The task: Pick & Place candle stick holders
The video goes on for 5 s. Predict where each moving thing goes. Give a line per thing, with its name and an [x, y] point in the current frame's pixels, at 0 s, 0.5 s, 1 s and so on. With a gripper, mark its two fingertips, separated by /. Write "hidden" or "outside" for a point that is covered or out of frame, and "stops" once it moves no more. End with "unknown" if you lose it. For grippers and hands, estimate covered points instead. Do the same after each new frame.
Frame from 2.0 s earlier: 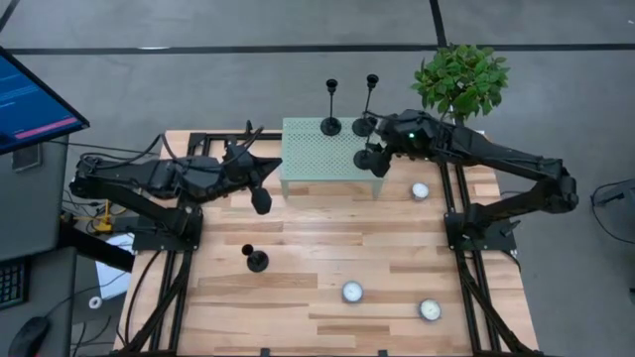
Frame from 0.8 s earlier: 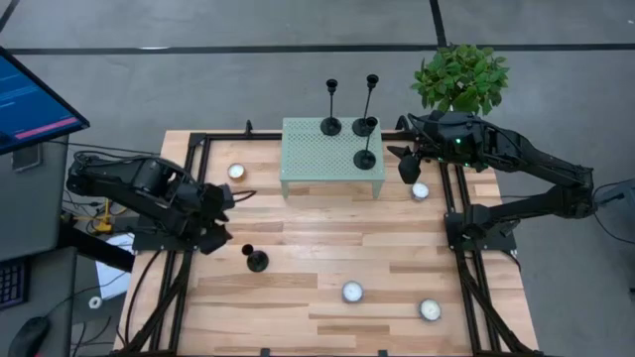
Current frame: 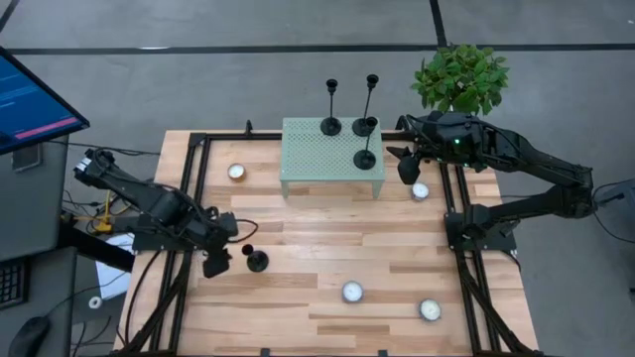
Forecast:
short black candlestick holder: [255, 259] [255, 259] [255, 259] [255, 259] [266, 255] [286, 238] [312, 182] [327, 154] [335, 144] stops
robot's left gripper: [230, 241]/[231, 256] [239, 244]/[241, 258] [251, 248]/[252, 262] [256, 244]/[258, 256] [260, 248]/[260, 249] [278, 226]/[278, 227] [288, 168]/[288, 169] [323, 140]/[323, 141] [326, 138]/[327, 138] [329, 141]/[330, 142] [329, 143]/[331, 145]
robot's right gripper: [388, 148]/[396, 136] [387, 150]/[394, 137] [387, 150]/[394, 137] [387, 151]/[393, 139] [387, 150]/[393, 140] [404, 140]/[408, 131] [450, 131]/[452, 125] [452, 137]/[454, 133] [458, 135]/[459, 131] stops

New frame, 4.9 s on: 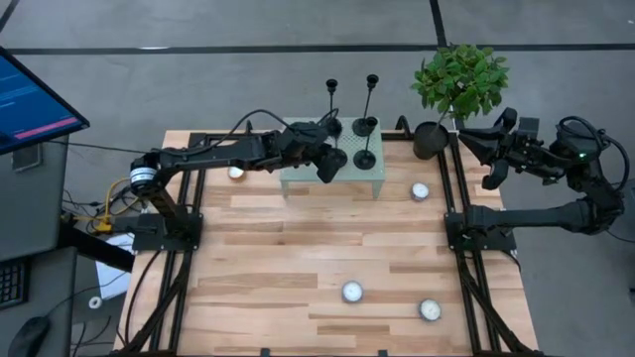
robot's left gripper: [329, 143]/[331, 145] [310, 123]/[311, 124] [311, 114]/[311, 114] [313, 120]/[313, 120] [316, 122]/[316, 122] [317, 122]/[317, 122] [317, 121]/[317, 121] [318, 121]/[318, 121] [319, 123]/[319, 123] stops

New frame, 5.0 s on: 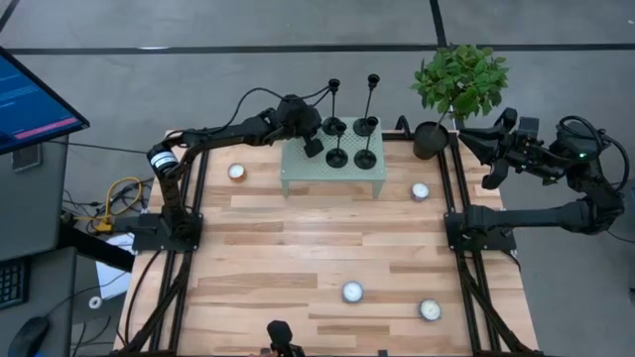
robot's left gripper: [323, 123]/[323, 123] [325, 123]/[325, 123] [310, 116]/[310, 116] [254, 127]/[259, 135] [239, 143]/[253, 161] [236, 150]/[252, 162] [231, 159]/[247, 171] [232, 160]/[248, 170] [235, 163]/[251, 173] [235, 167]/[250, 176] [238, 168]/[251, 177]

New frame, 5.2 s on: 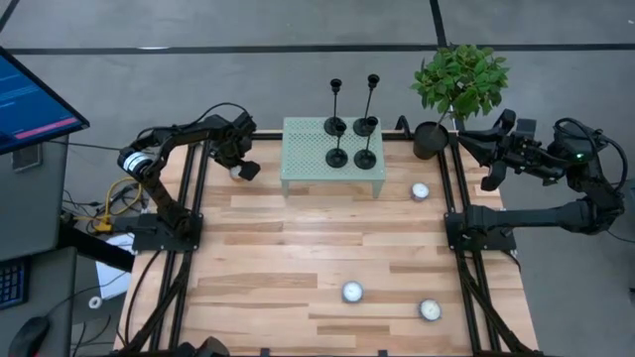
white candle in copper tin: [238, 174] [239, 169] [239, 154] [248, 137] [271, 134] [294, 130] [303, 129] stops
robot's left gripper: [238, 169]/[251, 176] [238, 165]/[251, 173] [237, 153]/[251, 158] [249, 131]/[263, 135] [278, 128]/[290, 134] [294, 119]/[306, 125] [296, 118]/[308, 125] [296, 117]/[309, 125] [285, 108]/[297, 116] [281, 125]/[281, 125] [291, 130]/[292, 130]

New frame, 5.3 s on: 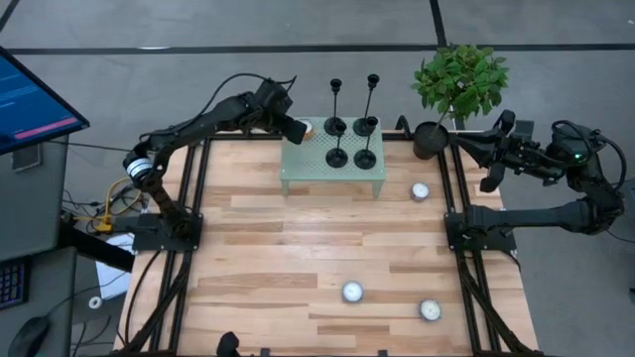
white candle in copper tin: [305, 130] [305, 130] [305, 130] [308, 128] [313, 126] stops
robot's left gripper: [295, 125]/[295, 125] [290, 120]/[290, 120] [290, 133]/[290, 133] [299, 129]/[299, 129] [304, 128]/[304, 128] [300, 122]/[300, 122] [300, 121]/[300, 121] [300, 125]/[300, 125] [305, 123]/[305, 123] [308, 119]/[308, 120] [279, 96]/[280, 96]
robot's right gripper: [455, 139]/[457, 135] [455, 140]/[456, 136] [455, 140]/[456, 136] [455, 140]/[456, 137] [455, 141]/[456, 137] [455, 140]/[456, 137] [455, 140]/[456, 137] [455, 140]/[456, 137] [455, 140]/[456, 137] [454, 140]/[455, 137] [432, 160]/[438, 152]

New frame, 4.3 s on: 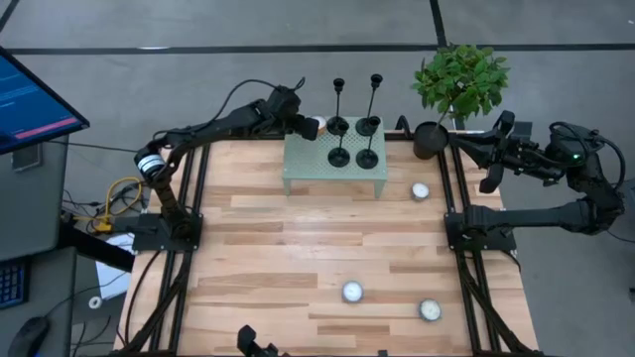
robot's left gripper: [307, 120]/[307, 120] [296, 103]/[297, 103] [263, 106]/[268, 110] [263, 114]/[271, 121] stops
robot's right gripper: [455, 140]/[456, 137] [438, 141]/[441, 137] [427, 173]/[441, 157] [418, 189]/[432, 174] [412, 192]/[427, 179] [412, 197]/[426, 185] [413, 199]/[426, 188] [415, 198]/[425, 189] [416, 195]/[424, 187] [411, 190]/[424, 178] [405, 185]/[421, 173]

